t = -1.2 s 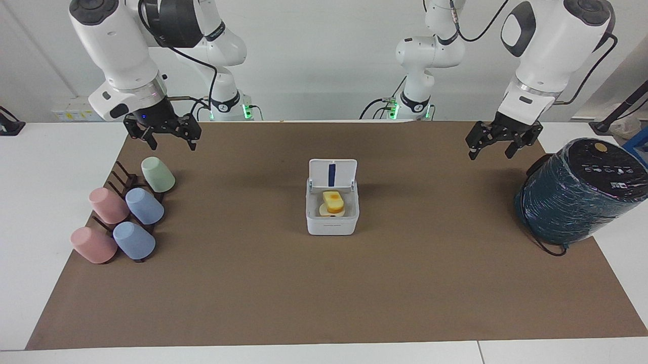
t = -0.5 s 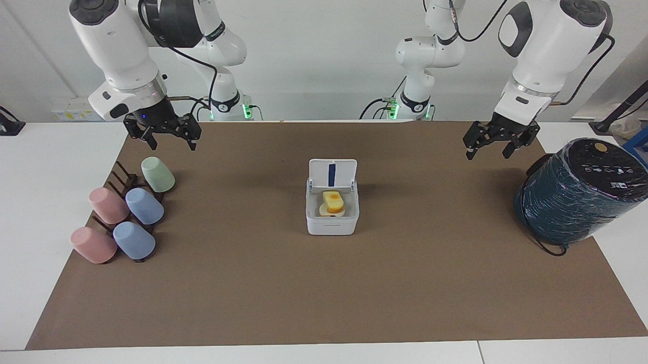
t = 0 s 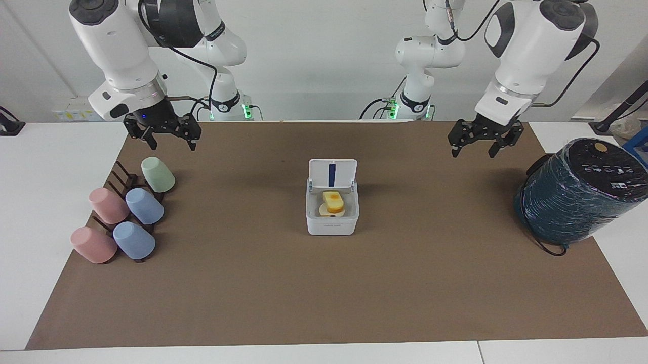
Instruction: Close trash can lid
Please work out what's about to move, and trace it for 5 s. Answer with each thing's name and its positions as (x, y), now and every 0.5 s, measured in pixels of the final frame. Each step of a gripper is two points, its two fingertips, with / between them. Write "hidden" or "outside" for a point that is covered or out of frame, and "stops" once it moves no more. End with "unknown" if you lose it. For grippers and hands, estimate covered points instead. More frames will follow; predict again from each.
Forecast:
white trash can lid: (332, 173) (332, 173) (332, 173) (332, 173) (332, 177) (332, 185) (332, 193) stops
robot's left gripper: (407, 141)/(440, 142) (370, 127)/(378, 128) (343, 133)/(347, 133) (336, 152)/(339, 152) (332, 171)/(335, 171) (342, 192)/(345, 192) (338, 204)/(341, 205) (337, 211)/(339, 211) (335, 215)/(337, 215) (339, 213)/(343, 213) (372, 194)/(377, 193)

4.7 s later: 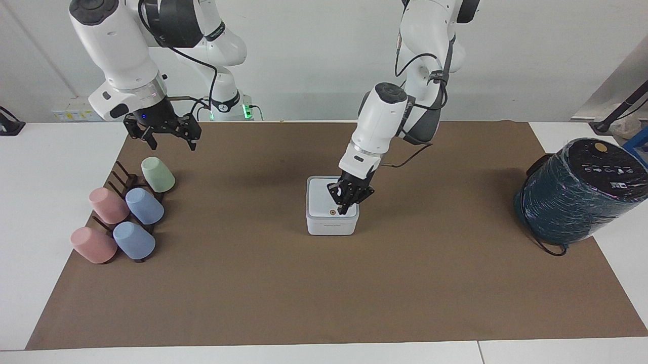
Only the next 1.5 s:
robot's left gripper: (351, 207)/(354, 207) (410, 177)/(415, 176) (469, 147)/(482, 146) (465, 147)/(500, 145)

